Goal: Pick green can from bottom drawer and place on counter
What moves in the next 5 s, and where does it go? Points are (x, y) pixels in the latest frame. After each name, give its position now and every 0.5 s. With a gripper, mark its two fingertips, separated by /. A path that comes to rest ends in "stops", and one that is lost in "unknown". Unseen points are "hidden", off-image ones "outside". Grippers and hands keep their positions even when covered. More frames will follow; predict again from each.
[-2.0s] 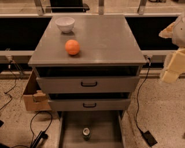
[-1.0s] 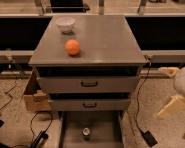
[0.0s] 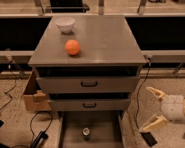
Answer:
robot gripper: (147, 88)/(140, 131) (144, 91)/(136, 131) (135, 101)/(125, 134) (128, 105)/(119, 135) (122, 113)/(114, 140) (118, 114)/(111, 141) (108, 115)/(103, 143) (98, 119)/(94, 145) (93, 121)/(89, 145) (90, 122)/(87, 144) (89, 123)/(86, 139)

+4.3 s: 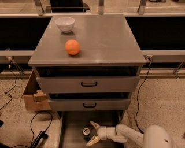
green can: (86, 134) (88, 132) (89, 130) (93, 129) (102, 129) (111, 131) (118, 121) (128, 104) (134, 85) (133, 69) (132, 63)
robot gripper: (90, 122)/(87, 145) (90, 123)/(86, 141) (89, 123)/(86, 136) (92, 124)/(89, 133) (102, 123)/(98, 133) (110, 123)/(107, 134) (119, 112)/(114, 124) (130, 95)/(123, 106) (137, 77)/(129, 85) (134, 61)/(126, 67) (134, 56)/(125, 61)

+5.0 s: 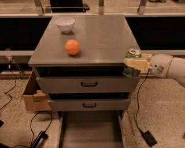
green can: (132, 63) (136, 53) (137, 36) (134, 19) (124, 16) (117, 23) (114, 28) (113, 32) stops
robot gripper: (134, 56)/(125, 61) (137, 46)/(128, 51) (139, 29)/(129, 34) (136, 13)/(127, 16) (125, 11)/(117, 13) (119, 17)/(111, 20) (115, 24)/(108, 27) (114, 29)/(106, 32) (114, 29)/(106, 32) (115, 28)/(104, 34) (117, 26)/(103, 36)

